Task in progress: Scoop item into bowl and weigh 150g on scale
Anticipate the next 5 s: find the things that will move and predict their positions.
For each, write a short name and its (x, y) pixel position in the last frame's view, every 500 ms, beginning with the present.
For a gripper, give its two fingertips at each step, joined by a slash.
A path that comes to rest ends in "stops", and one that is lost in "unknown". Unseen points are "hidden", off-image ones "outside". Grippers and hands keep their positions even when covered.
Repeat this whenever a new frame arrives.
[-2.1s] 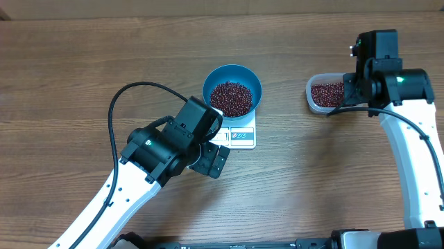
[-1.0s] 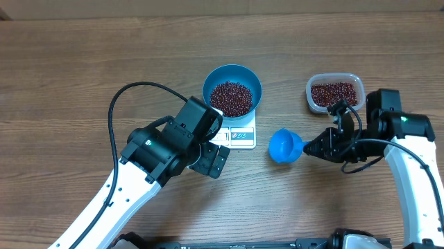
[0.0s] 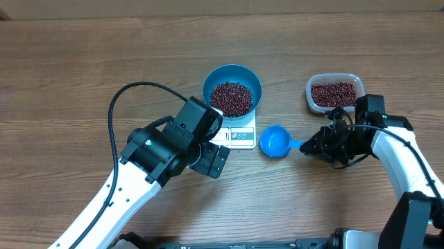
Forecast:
robot's right gripper: (302, 150)/(307, 153) (307, 151)/(324, 160) (324, 133)/(346, 144) (309, 156)/(333, 157) (281, 179)/(308, 161) (282, 172)/(309, 154) (276, 171)/(302, 140) (271, 176)/(297, 146) (277, 164)/(308, 140) stops

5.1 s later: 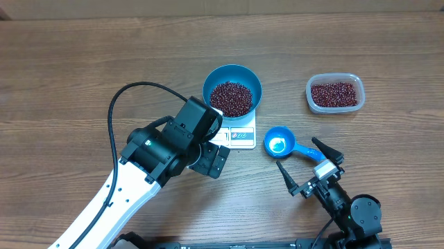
robot's left gripper: (186, 142)/(221, 158) (186, 142)/(221, 158) (186, 141)/(221, 157) (178, 129)/(215, 144) (149, 157)/(184, 164) (146, 142)/(178, 148) (146, 147)/(178, 151) stops

